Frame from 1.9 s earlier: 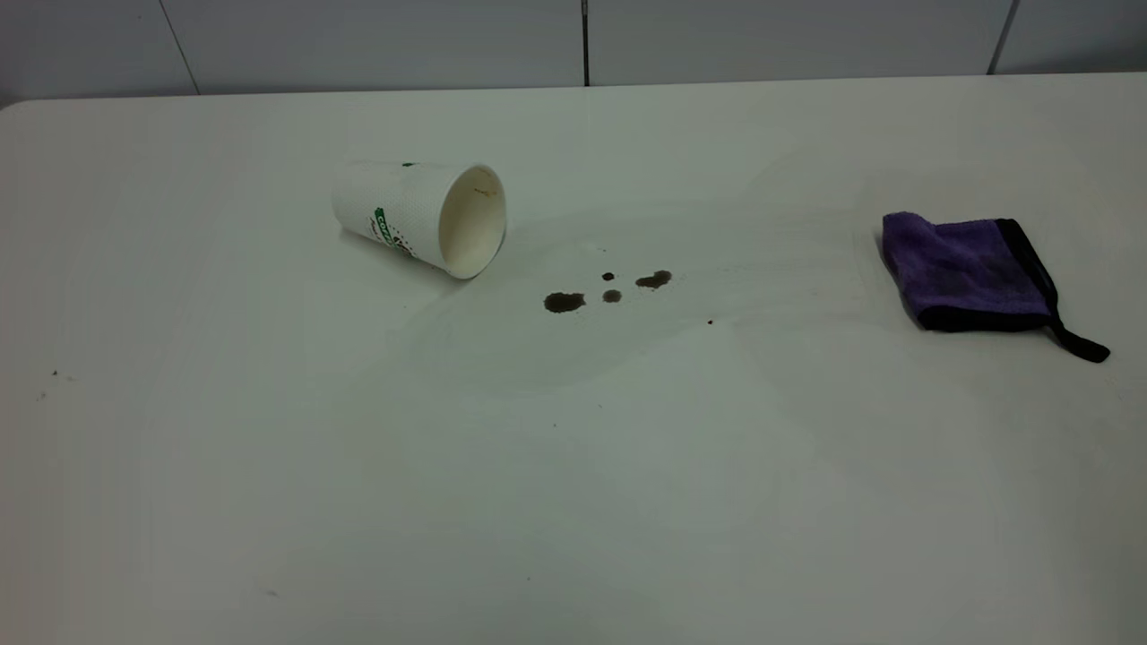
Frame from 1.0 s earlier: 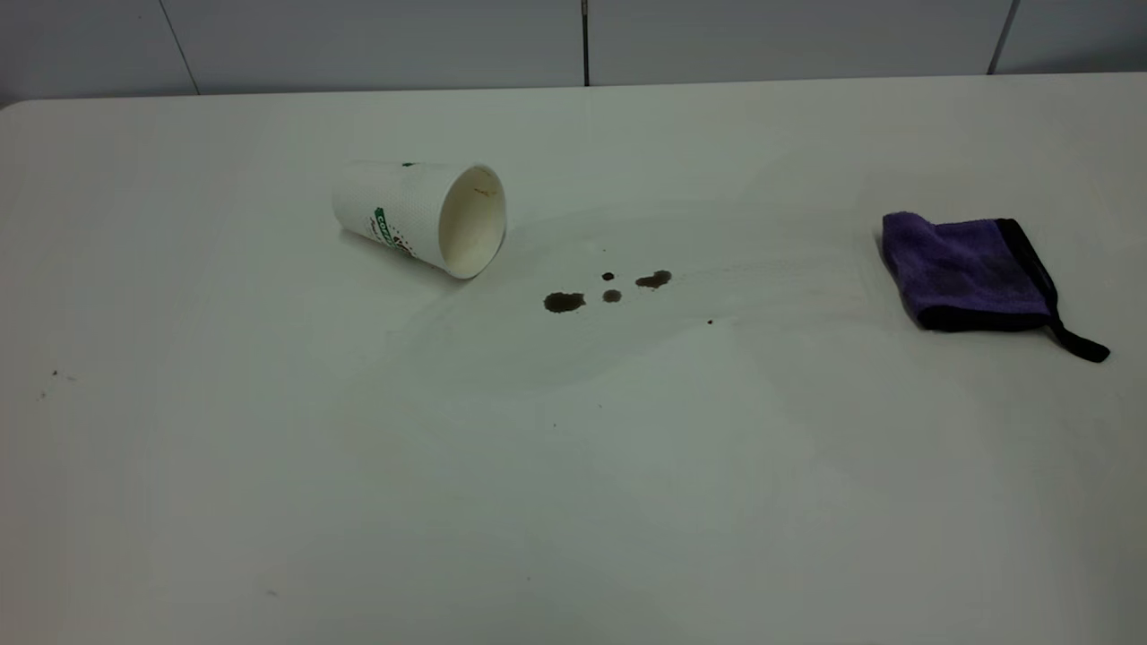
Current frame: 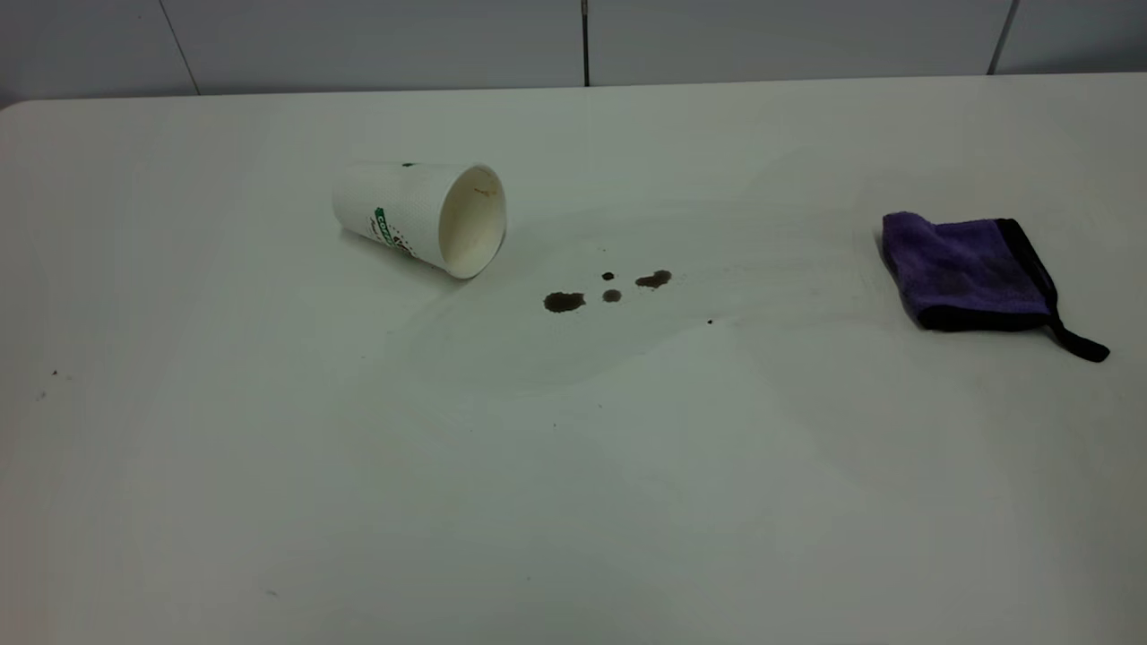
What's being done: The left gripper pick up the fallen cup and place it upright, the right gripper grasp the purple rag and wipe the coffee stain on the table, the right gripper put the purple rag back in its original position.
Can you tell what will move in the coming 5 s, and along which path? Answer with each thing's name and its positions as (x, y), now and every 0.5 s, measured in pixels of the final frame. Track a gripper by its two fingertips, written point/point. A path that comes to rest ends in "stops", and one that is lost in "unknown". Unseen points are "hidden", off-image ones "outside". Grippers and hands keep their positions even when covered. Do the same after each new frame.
white paper cup: (423, 217) (423, 217) (423, 217) (416, 210) (406, 206) (389, 205) (383, 200) stops
robot's left gripper: outside outside (277, 42)/(373, 105) (377, 122)/(446, 190) (397, 142)/(460, 205) (368, 157)/(417, 205) (379, 59)/(379, 59) (347, 49)/(348, 49) (329, 164)/(331, 165) (332, 182)/(354, 183) (265, 48)/(350, 49)

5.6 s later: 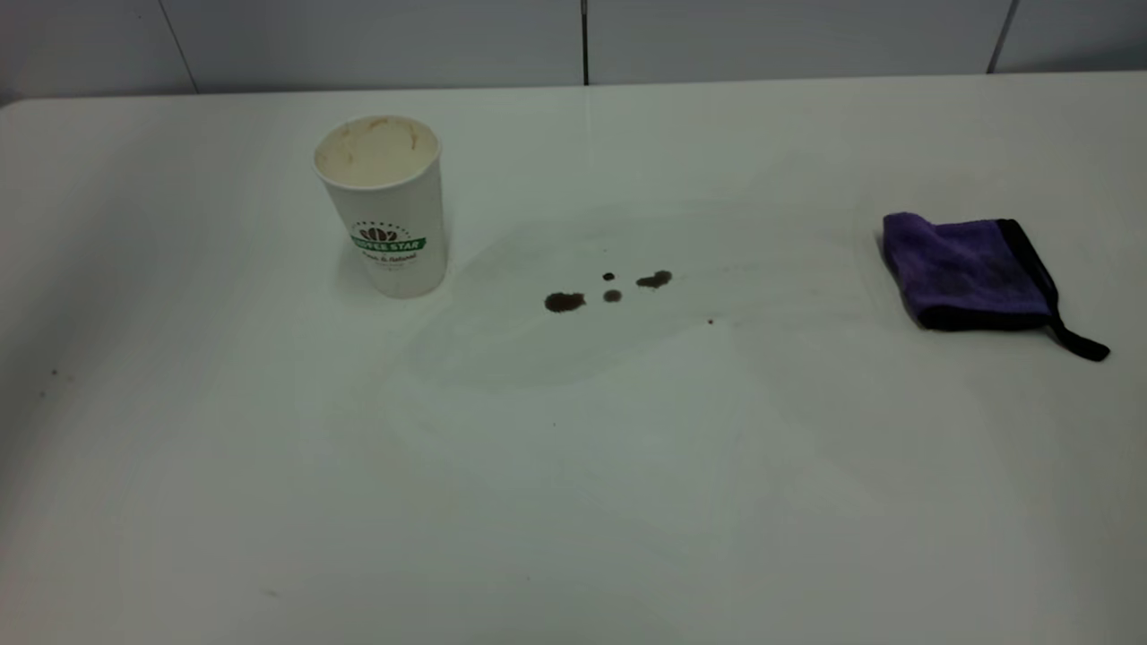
robot's right gripper: outside outside outside outside outside outside outside outside outside outside (988, 162)/(1082, 153)

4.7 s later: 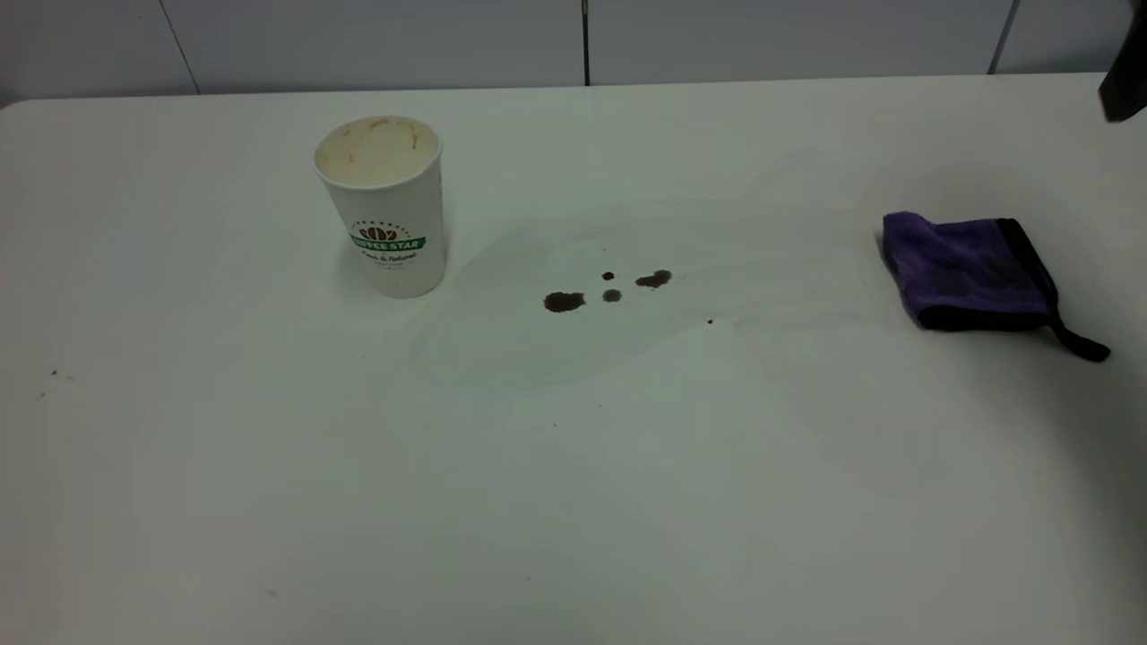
purple rag with black trim: (973, 276) (973, 276) (974, 276) (950, 275) (817, 281) (662, 286) (536, 322) (694, 295) (851, 267) (887, 257) (924, 247)
robot's right gripper: (1109, 51)/outside (954, 189)/(1039, 176) (916, 247)/(985, 232) (939, 257)/(950, 255) (775, 259)/(781, 258) (623, 257)/(629, 256) (502, 319)/(508, 318) (616, 345)/(622, 342) (816, 261)/(827, 260) (879, 214)/(951, 203) (925, 2)/outside

